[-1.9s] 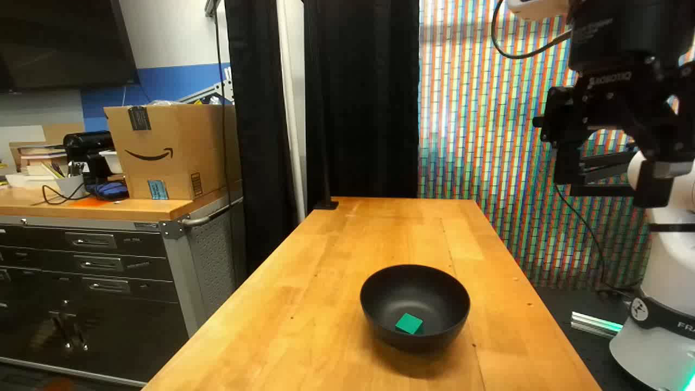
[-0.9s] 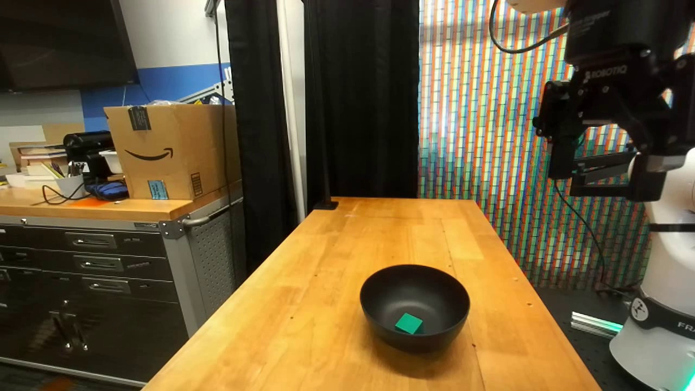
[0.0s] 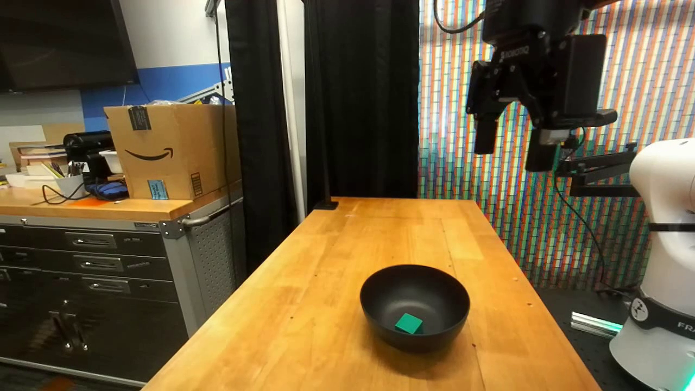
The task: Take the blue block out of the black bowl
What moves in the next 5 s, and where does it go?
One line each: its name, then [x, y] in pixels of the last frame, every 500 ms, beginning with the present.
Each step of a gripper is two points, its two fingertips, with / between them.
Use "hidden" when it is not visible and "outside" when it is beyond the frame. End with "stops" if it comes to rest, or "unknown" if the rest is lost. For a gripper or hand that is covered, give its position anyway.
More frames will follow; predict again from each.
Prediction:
gripper: [482, 152]/[532, 169] [439, 138]/[471, 149] [423, 161]/[451, 176] [415, 183]/[442, 202] [432, 207]/[468, 229] [444, 219]/[474, 241] [433, 227]/[460, 252] [416, 240]/[440, 266] [410, 245]/[429, 269] [412, 262]/[433, 289] [407, 273]/[429, 303]

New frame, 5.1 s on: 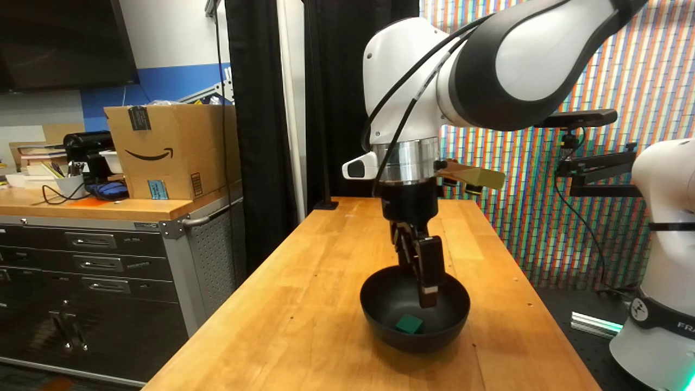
teal block: [408, 326] [408, 326] [408, 326] [408, 326] [408, 326] [408, 327] [410, 324] [419, 307] [428, 291] [454, 252] [464, 251]
gripper: [406, 274]/[428, 304] [403, 285]/[423, 317] [400, 295]/[418, 328] [396, 298]/[412, 330] [397, 304]/[412, 337] [402, 314]/[418, 349] [404, 324]/[413, 344] [411, 323]/[421, 343] [422, 287]/[435, 306] [445, 246]/[465, 265] [448, 245]/[476, 269]

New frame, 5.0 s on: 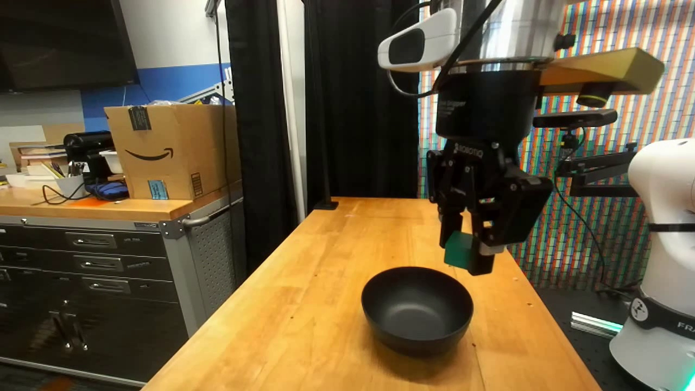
teal block: [464, 251] [465, 225] [467, 198] [474, 188] [471, 199] [459, 211] [449, 217] [439, 226] [428, 237] [422, 250] [418, 252]
gripper: [448, 245]/[476, 269] [435, 221]/[452, 238] [454, 194]/[462, 203] [473, 187]/[478, 195] [470, 202]/[474, 210] [452, 212]/[456, 219] [445, 217]/[447, 223] [438, 227]/[439, 233] [427, 237]/[428, 243] [422, 252]/[422, 259] [418, 252]/[418, 259]

